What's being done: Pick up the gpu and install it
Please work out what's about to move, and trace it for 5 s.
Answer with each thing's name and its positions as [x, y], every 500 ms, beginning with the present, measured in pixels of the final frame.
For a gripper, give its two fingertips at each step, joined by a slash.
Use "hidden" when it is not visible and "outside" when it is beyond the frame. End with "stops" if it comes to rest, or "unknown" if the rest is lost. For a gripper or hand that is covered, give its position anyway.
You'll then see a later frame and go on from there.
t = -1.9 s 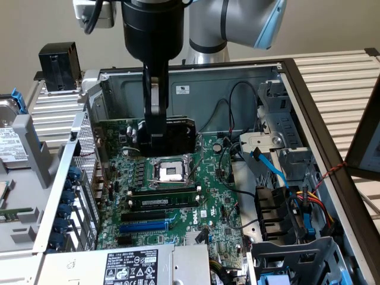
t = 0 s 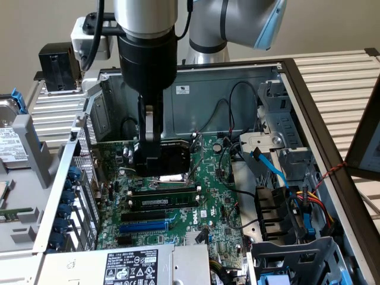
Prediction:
graphics card with black cooler: [144, 159] [143, 165] [142, 170] [141, 175] [141, 180] [140, 185] [140, 187] [141, 189] [140, 191] [140, 193] [139, 195]
robot gripper: [153, 170]/[153, 162] [151, 175]/[152, 167] [150, 180]/[150, 172] [149, 185]/[149, 177] [148, 190]/[149, 182] [148, 194]/[148, 186] [148, 196]/[148, 188] [147, 198]/[148, 190] [147, 200]/[147, 192] [146, 201]/[147, 193] [145, 203]/[146, 195]

